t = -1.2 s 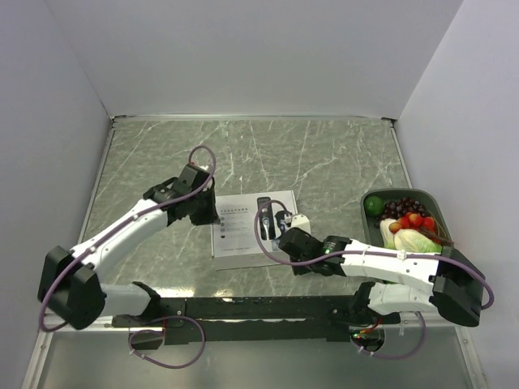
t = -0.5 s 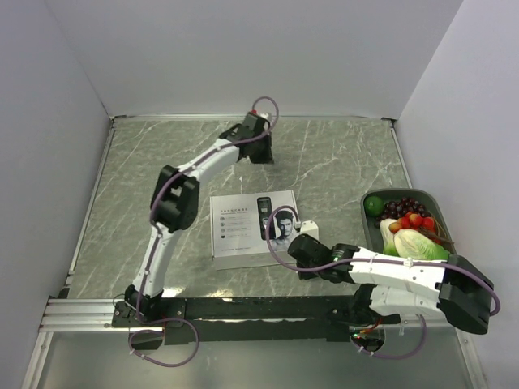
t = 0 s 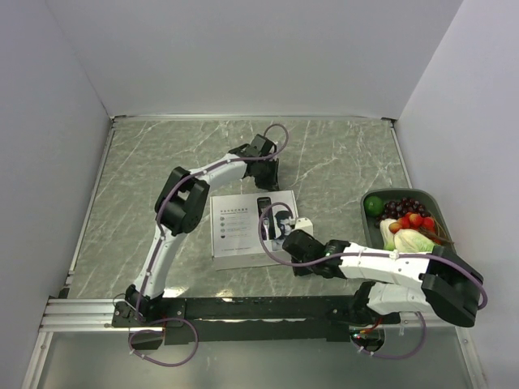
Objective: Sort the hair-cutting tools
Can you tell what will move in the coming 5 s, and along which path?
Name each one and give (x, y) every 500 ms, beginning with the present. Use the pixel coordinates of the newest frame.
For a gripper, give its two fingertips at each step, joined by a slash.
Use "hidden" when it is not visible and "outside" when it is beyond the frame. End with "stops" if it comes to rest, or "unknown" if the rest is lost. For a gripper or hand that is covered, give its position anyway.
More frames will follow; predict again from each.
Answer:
robot's left gripper: (278, 192)/(278, 192) (278, 192)/(278, 192) (278, 187)/(278, 187) (256, 186)/(256, 186) (223, 201)/(223, 201) (223, 201)/(223, 201) (224, 201)/(224, 201) (223, 197)/(223, 197) (224, 194)/(224, 194) (223, 183)/(223, 183) (199, 143)/(222, 142)
robot's right gripper: (296, 266)/(296, 266) (294, 259)/(294, 259) (294, 250)/(294, 250) (287, 252)/(287, 252) (249, 266)/(249, 266) (228, 278)/(228, 278) (221, 274)/(221, 274) (214, 266)/(214, 266) (217, 263)/(217, 263) (237, 238)/(237, 238) (267, 180)/(294, 171)

